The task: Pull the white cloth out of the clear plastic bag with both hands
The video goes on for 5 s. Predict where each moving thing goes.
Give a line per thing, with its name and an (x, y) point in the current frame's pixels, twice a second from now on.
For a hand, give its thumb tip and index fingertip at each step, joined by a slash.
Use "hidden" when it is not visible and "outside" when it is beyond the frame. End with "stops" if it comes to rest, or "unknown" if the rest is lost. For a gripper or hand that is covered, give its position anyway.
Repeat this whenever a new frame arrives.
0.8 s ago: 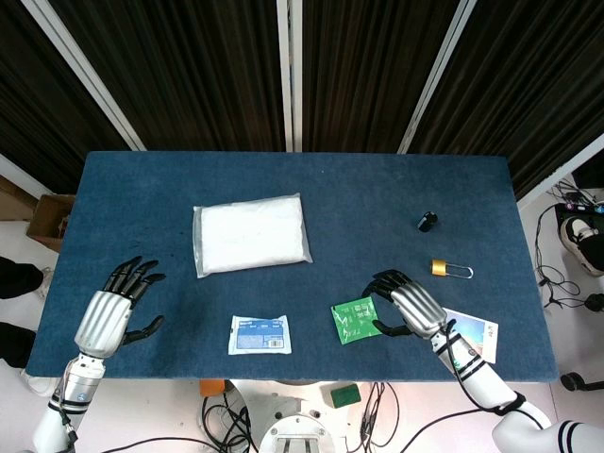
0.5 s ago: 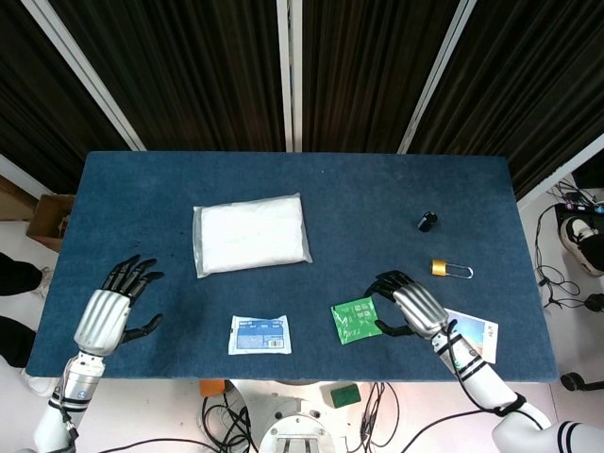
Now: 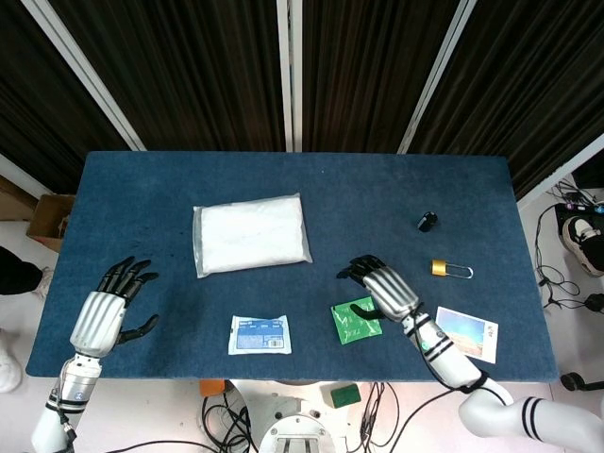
white folded cloth: (253, 235) (253, 235) (260, 236) (272, 240) (298, 264) (306, 276) (306, 276) (301, 274) (293, 272) stops
clear plastic bag: (251, 235) (251, 235) (258, 236) (270, 240) (296, 264) (304, 276) (304, 276) (299, 274) (291, 273) stops
left robot hand: (157, 316)/(158, 275) (138, 321)/(135, 279) (135, 323)/(132, 281) (134, 325)/(132, 284) (141, 326)/(143, 284) (155, 316)/(162, 278) (181, 301)/(189, 270) (203, 297)/(209, 270) (218, 302)/(221, 275) (230, 303)/(231, 277) (235, 301)/(238, 276)
right robot hand: (352, 306)/(338, 277) (302, 279)/(285, 247) (301, 268)/(286, 240) (307, 262)/(295, 239) (342, 300)/(325, 266) (377, 304)/(353, 255) (377, 277)/(354, 228) (353, 263)/(328, 218) (337, 257)/(308, 209) stops

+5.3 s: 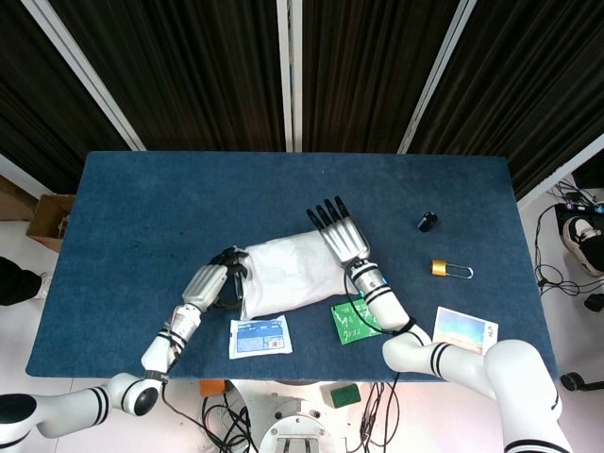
white folded cloth: (293, 271) (293, 273) (290, 275) (287, 276) (285, 275) (288, 275) (290, 275) (291, 275) (290, 275) (278, 275) (257, 276)
clear plastic bag: (293, 272) (293, 273) (290, 275) (287, 275) (285, 274) (289, 274) (290, 274) (292, 275) (294, 274) (318, 267) (355, 257)
left robot hand: (240, 301)/(246, 276) (241, 300)/(249, 276) (238, 300)/(244, 281) (233, 300)/(240, 280) (232, 297)/(239, 276) (237, 297)/(244, 278) (240, 297)/(246, 279) (242, 298)/(249, 281) (240, 298)/(247, 281) (224, 295)/(230, 277) (199, 289)/(203, 262)
right robot hand: (337, 258)/(308, 210) (338, 257)/(310, 209) (342, 264)/(320, 220) (354, 287)/(340, 255) (360, 308)/(355, 281) (347, 309)/(350, 287) (348, 305)/(352, 287) (345, 304)/(350, 291) (349, 299)/(354, 288) (380, 286)/(384, 276) (418, 276)/(424, 255)

